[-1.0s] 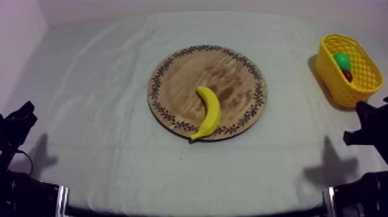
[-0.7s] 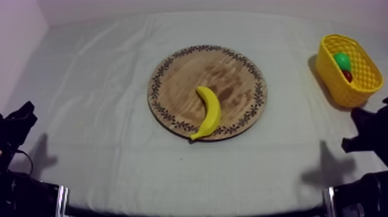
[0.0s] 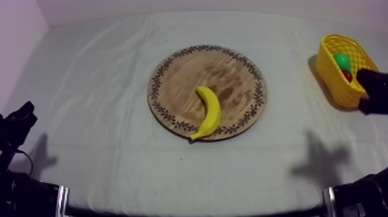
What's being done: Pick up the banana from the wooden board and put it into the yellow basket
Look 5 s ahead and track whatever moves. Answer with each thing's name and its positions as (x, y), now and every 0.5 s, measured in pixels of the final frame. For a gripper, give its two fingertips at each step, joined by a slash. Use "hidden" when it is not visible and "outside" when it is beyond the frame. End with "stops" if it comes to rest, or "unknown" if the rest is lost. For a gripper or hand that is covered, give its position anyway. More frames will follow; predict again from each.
yellow banana: (211, 113) (211, 113) (211, 113) (211, 113) (211, 113) (211, 113) (211, 113) (211, 113) (210, 113) (214, 103) (269, 59)
robot's right gripper: (363, 84)/(366, 83) (342, 7)/(344, 7) (277, 42)/(281, 41) (260, 81)/(265, 79) (237, 92)/(276, 72) (235, 100)/(273, 77) (213, 116)/(250, 92) (201, 116)/(235, 94) (204, 109)/(228, 92) (211, 104)/(223, 94) (260, 56)/(273, 48)

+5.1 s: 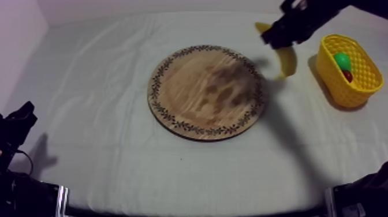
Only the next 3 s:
yellow banana: (283, 49) (304, 58) (326, 68) (348, 77) stops
dark red fruit: (346, 76) (349, 77) (352, 78) stops
robot's right gripper: (276, 50)/(289, 43) (339, 48)/(351, 45) (351, 54)/(363, 52) (357, 54)/(365, 53) (373, 73)/(374, 73) (365, 111)/(366, 111) (362, 117)/(362, 117)

